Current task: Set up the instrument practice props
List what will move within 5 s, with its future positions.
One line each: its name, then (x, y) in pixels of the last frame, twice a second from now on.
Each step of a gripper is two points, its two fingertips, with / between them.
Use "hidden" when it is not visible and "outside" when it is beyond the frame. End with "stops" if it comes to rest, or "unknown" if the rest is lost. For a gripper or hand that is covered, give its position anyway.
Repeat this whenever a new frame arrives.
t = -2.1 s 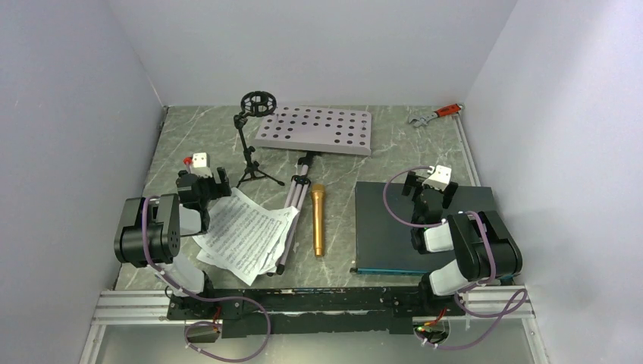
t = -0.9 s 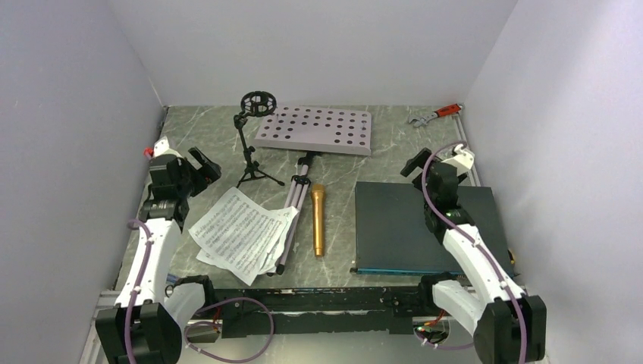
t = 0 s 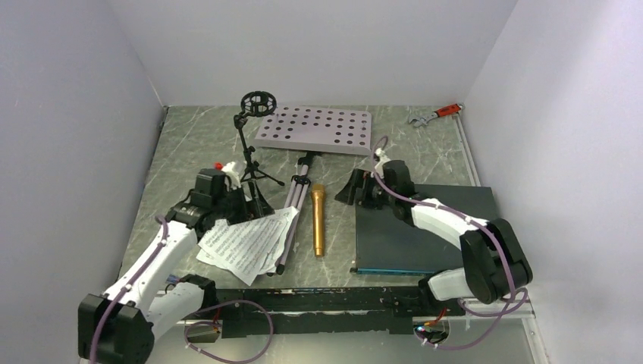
sheet music page: (239, 234) (239, 234) (223, 236) (204, 238) (173, 239) stops
sheet music page: (250, 239) (250, 239) (233, 240) (215, 240) (195, 240) stops
gold microphone: (318, 219) (318, 219) (318, 219) (318, 219) (318, 219) (318, 219) (328, 219) (340, 220) stops
robot's left gripper: (252, 216)/(273, 211) (299, 216)/(316, 222) (292, 224)/(308, 229) (257, 222)/(274, 219) (237, 227)/(259, 218) (250, 207)/(271, 201) (248, 204)/(269, 200) (248, 207)/(270, 203) (255, 212)/(275, 208) (277, 213)/(301, 217) (274, 216)/(297, 220)
robot's right gripper: (337, 197)/(357, 200) (329, 198)/(349, 200) (336, 195)/(356, 198) (338, 195)/(359, 198) (337, 200)/(358, 202) (313, 212)/(325, 209) (304, 216)/(306, 216) (331, 208)/(333, 207) (318, 202)/(325, 201) (326, 195)/(340, 196) (320, 178)/(337, 180)

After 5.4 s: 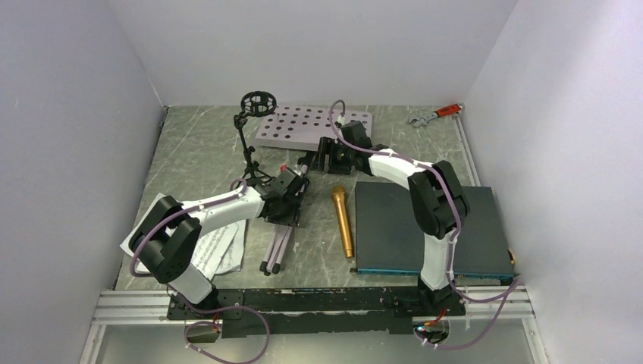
pink perforated music stand: (306, 153) (305, 149) (305, 149) (305, 149) (305, 149) (305, 149) (306, 148) (309, 145) (320, 137) (330, 111) (340, 82)
robot's left gripper: (280, 222)/(295, 224) (283, 225)/(298, 227) (284, 226)/(299, 228) (284, 226)/(299, 228) (284, 226)/(299, 228) (284, 226)/(299, 228) (284, 226)/(299, 228) (284, 226)/(299, 228) (287, 227)/(301, 230) (294, 219)/(307, 223) (304, 204)/(316, 210)
robot's right gripper: (311, 169)/(328, 172) (305, 167)/(321, 172) (322, 159)/(340, 164) (373, 149)/(387, 162) (369, 152)/(373, 165) (361, 139)/(363, 149) (349, 139)/(349, 143) (347, 138)/(347, 138) (354, 137)/(354, 137) (362, 117)/(362, 117) (371, 102)/(372, 102)

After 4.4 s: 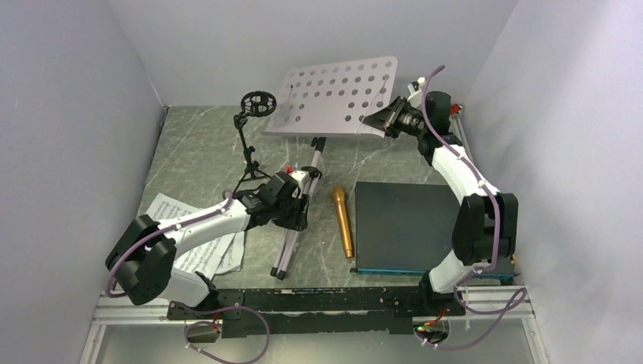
pink perforated music stand: (329, 115) (339, 85) (352, 67) (355, 66) (351, 62) (344, 60) (317, 77) (316, 82) (314, 86) stops
black tripod microphone stand: (252, 137) (243, 135) (229, 136) (209, 144) stops
robot's left gripper: (293, 220)/(306, 224) (303, 205)/(315, 211) (314, 190)/(326, 197) (315, 190)/(326, 197) (314, 184)/(326, 192) (310, 165)/(323, 172) (304, 169)/(318, 177) stops
robot's right gripper: (361, 120)/(361, 120) (370, 102)/(370, 102) (383, 97)/(383, 97) (384, 99)/(384, 99) (381, 97)/(381, 97) (376, 96)/(376, 96) (364, 122)/(364, 122) (364, 141)/(365, 135) (380, 167)/(381, 143) (382, 158)/(395, 132) (407, 147)/(428, 135)

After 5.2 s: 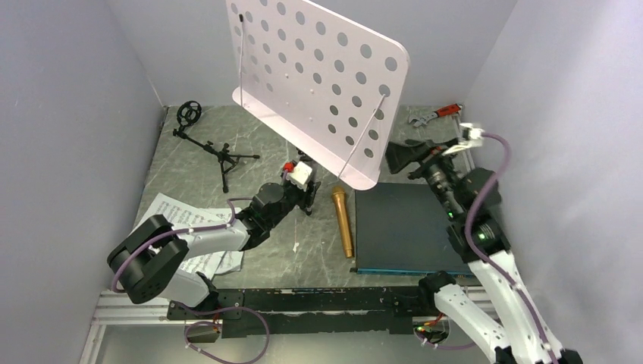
pink perforated music stand: (314, 92) (326, 99) (327, 102) (326, 103) (317, 101) (318, 107) (318, 110) stops
robot's left gripper: (308, 174)/(320, 182) (310, 176)/(321, 186) (310, 177)/(322, 187) (309, 179)/(321, 189) (311, 182)/(322, 192) (305, 191)/(323, 209) (291, 188)/(310, 210) (284, 189)/(295, 201) (297, 187)/(304, 198) (304, 186)/(308, 194) (308, 190)/(308, 191)
robot's right gripper: (381, 140)/(405, 139) (333, 163)/(345, 145) (311, 157)/(313, 135) (301, 146)/(302, 139) (297, 144)/(298, 139) (299, 149)/(300, 143) stops

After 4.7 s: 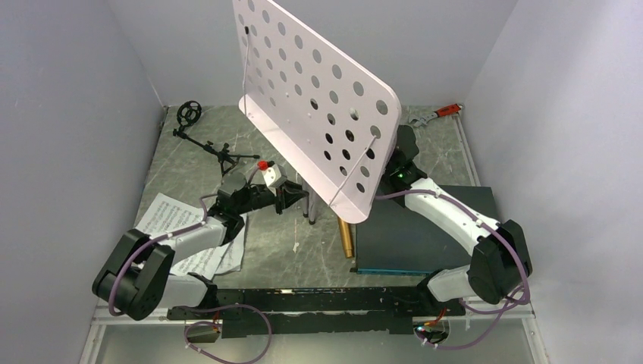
pink perforated music stand: (316, 113) (315, 112) (318, 111) (316, 105) (311, 102) (305, 100) (303, 97) (297, 97) (295, 94) stops
robot's left gripper: (307, 190)/(308, 191) (306, 191)/(306, 192) (299, 190)/(299, 191) (294, 189)/(295, 190) (290, 187)/(291, 187) (288, 186)/(289, 187) (286, 187)/(287, 188) (287, 189)/(287, 190) (281, 189)/(282, 189) (275, 188)/(275, 188) (275, 190)/(276, 191)
robot's right gripper: (299, 154)/(300, 148) (299, 154)/(300, 148) (298, 153)/(299, 147) (295, 149)/(296, 144) (291, 146)/(292, 141) (288, 143)/(289, 138) (287, 141)/(289, 136) (288, 143)/(290, 137) (289, 136)/(291, 131) (287, 130)/(289, 125) (286, 131)/(288, 126)

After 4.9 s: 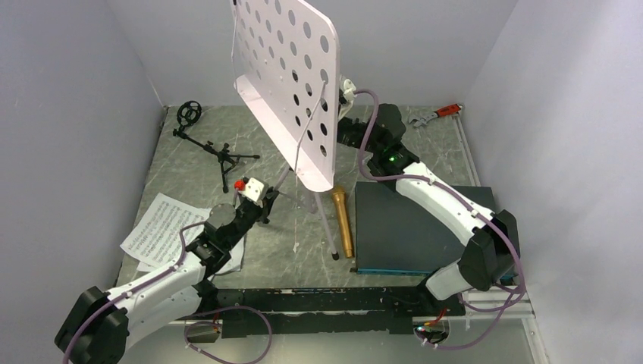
pink perforated music stand: (290, 92) (304, 96) (310, 100) (296, 84) (277, 72) (270, 64) (289, 58) (315, 55) (327, 55) (314, 54) (298, 54)
robot's left gripper: (275, 190)/(276, 190) (268, 195)/(281, 204) (283, 181)/(292, 189) (284, 184)/(287, 186) (273, 171)/(276, 173) (274, 155)/(277, 157) (284, 140)/(287, 141) (294, 137)/(297, 138) (292, 144)/(297, 144) (296, 152)/(302, 151) (300, 157)/(306, 155)
robot's right gripper: (286, 131)/(288, 125) (288, 133)/(289, 127) (289, 137)/(290, 130) (281, 129)/(282, 123) (265, 115)/(266, 110) (261, 101)/(261, 95) (277, 83)/(277, 78) (294, 83)/(294, 77) (299, 84)/(299, 79) (294, 86)/(295, 81) (292, 88)/(293, 84)

